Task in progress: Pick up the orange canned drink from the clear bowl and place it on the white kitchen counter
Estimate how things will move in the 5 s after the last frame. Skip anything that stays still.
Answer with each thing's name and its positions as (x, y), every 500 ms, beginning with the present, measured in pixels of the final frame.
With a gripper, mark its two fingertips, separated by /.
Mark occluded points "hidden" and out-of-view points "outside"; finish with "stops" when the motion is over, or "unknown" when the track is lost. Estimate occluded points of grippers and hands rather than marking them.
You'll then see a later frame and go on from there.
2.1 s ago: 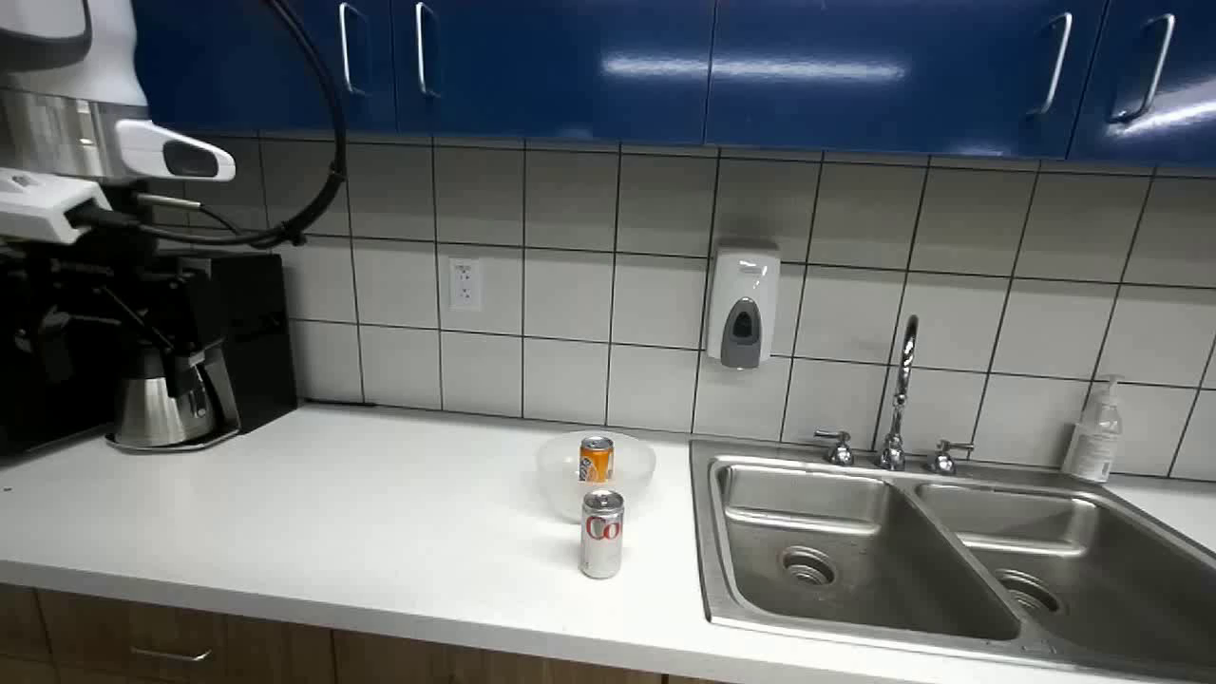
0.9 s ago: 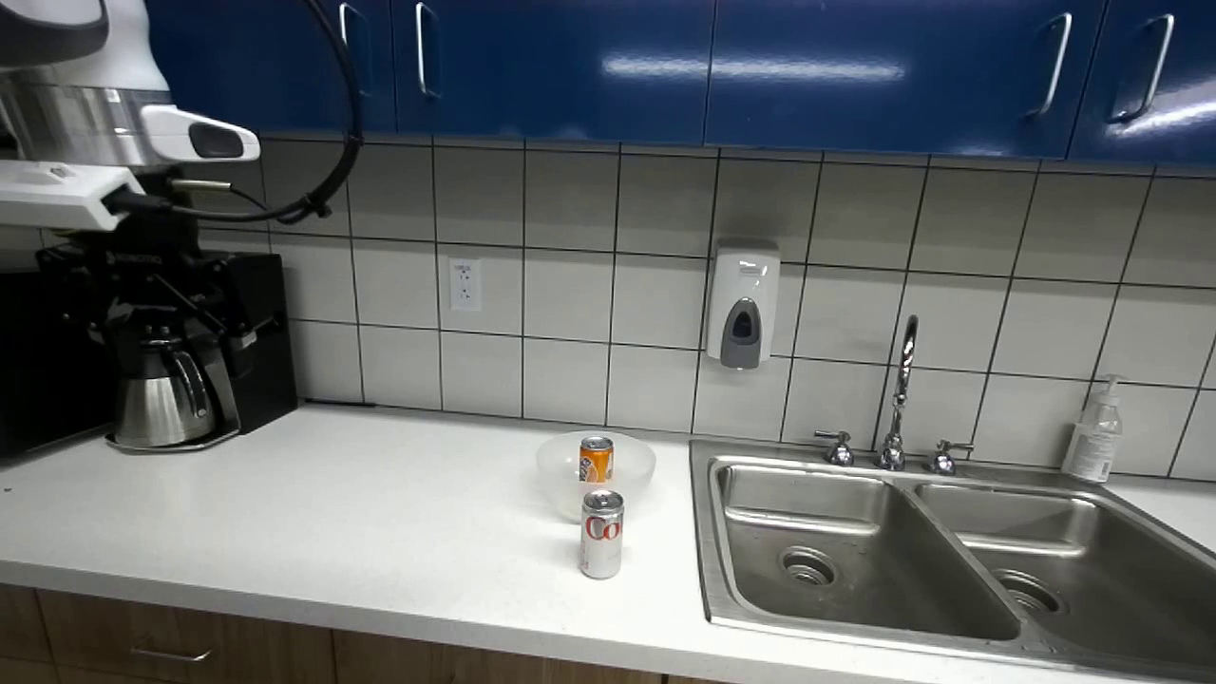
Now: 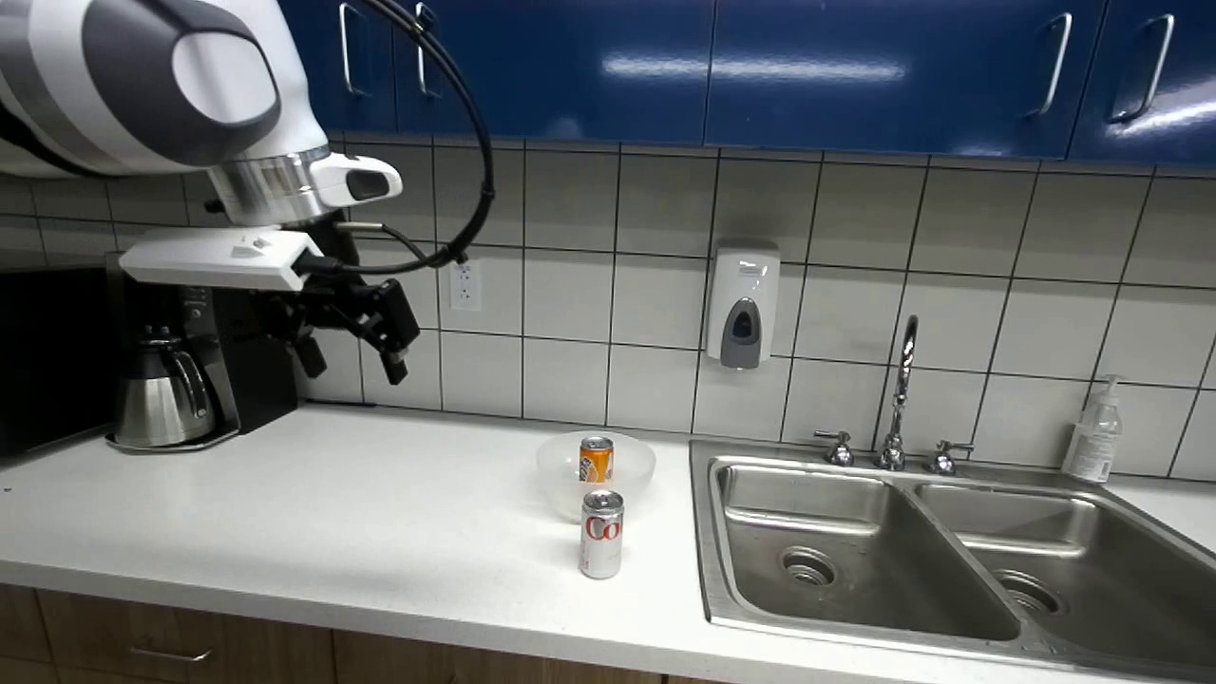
gripper: (400, 378)/(323, 375) (475, 420)/(405, 412) (519, 443)/(456, 433) (563, 439)/(504, 429) (585, 444)/(530, 433) (598, 449)/(546, 440) (612, 449)/(562, 441) (622, 450)/(574, 443) (624, 459)/(578, 451) stops

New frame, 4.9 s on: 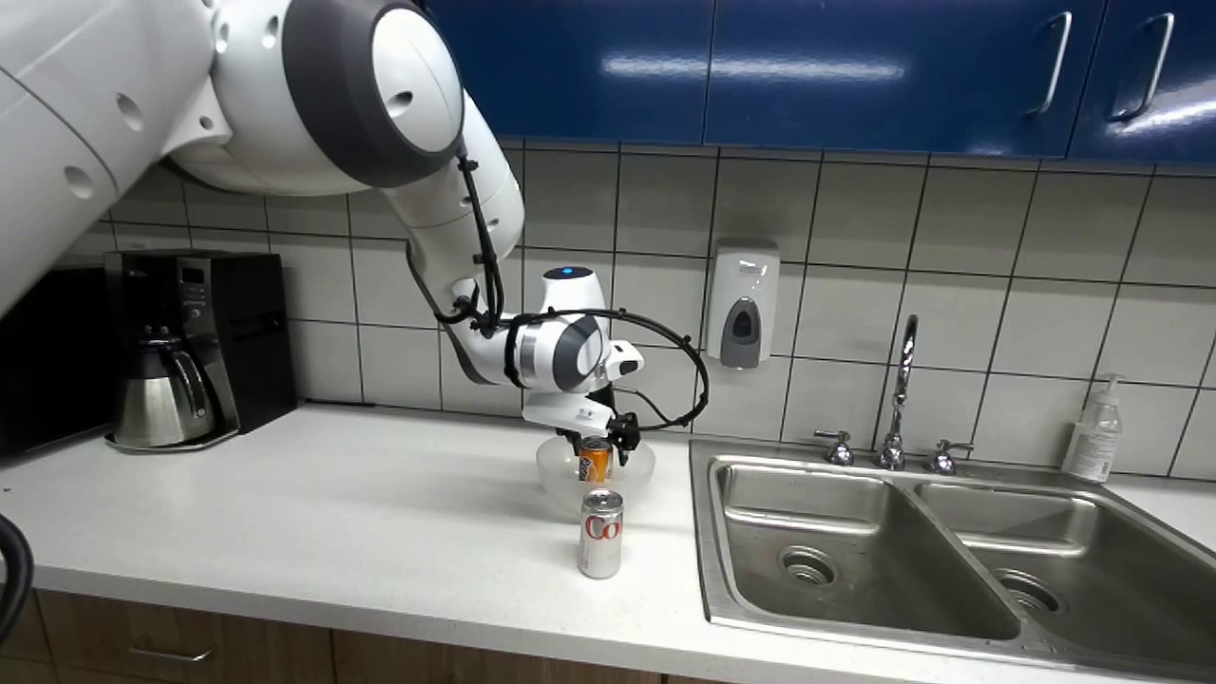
orange soda can: (595, 471) (596, 471) (597, 469) (598, 462) (591, 443) (574, 420) (557, 398) (526, 400) (493, 418) (471, 442) (454, 468)
gripper: (624, 463)/(580, 455) (619, 467)/(589, 462) (620, 468)/(591, 462) (622, 458)/(592, 452) (614, 440)/(584, 434) (599, 411)/(569, 406) (582, 390)/(552, 385) (552, 391)/(520, 386) (517, 412)/(484, 407) (495, 439)/(462, 434) (480, 462)/(446, 457)

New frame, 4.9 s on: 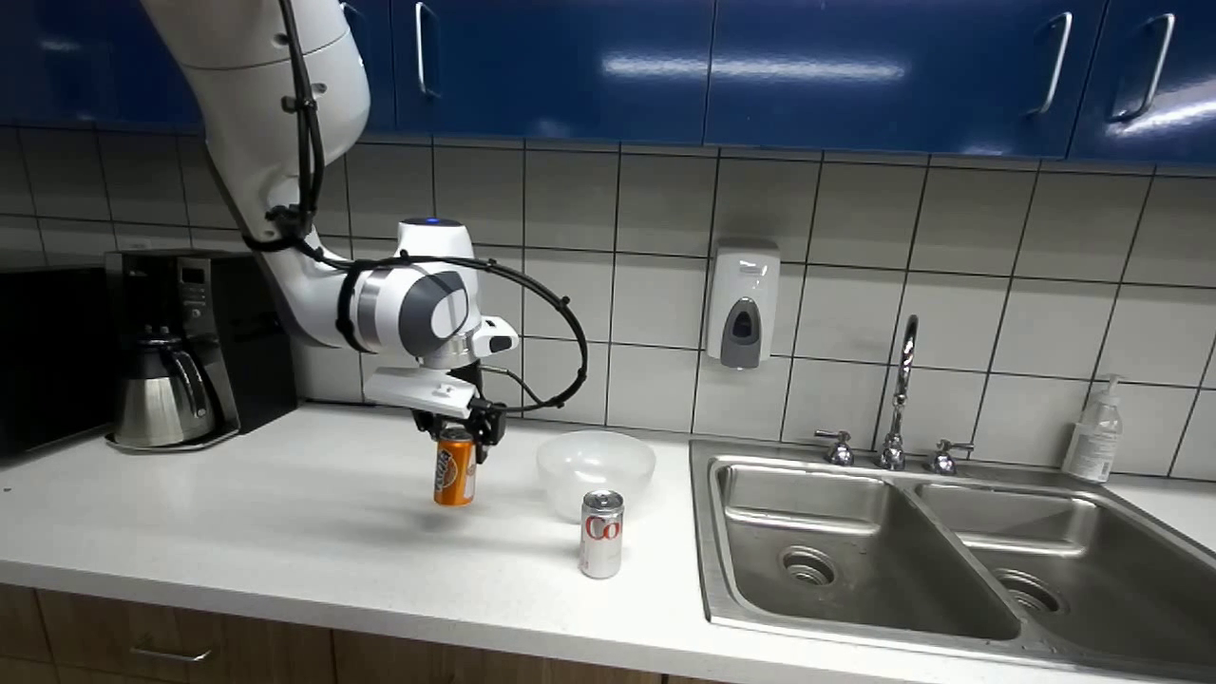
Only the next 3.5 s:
orange soda can: (454, 466) (450, 484) (445, 500) (441, 516) stops
gripper: (481, 460)/(447, 454) (476, 477)/(441, 471) (472, 491)/(437, 486) (469, 504)/(432, 499) (480, 503)/(424, 495) (483, 468)/(426, 460) (461, 443)/(401, 434) unknown

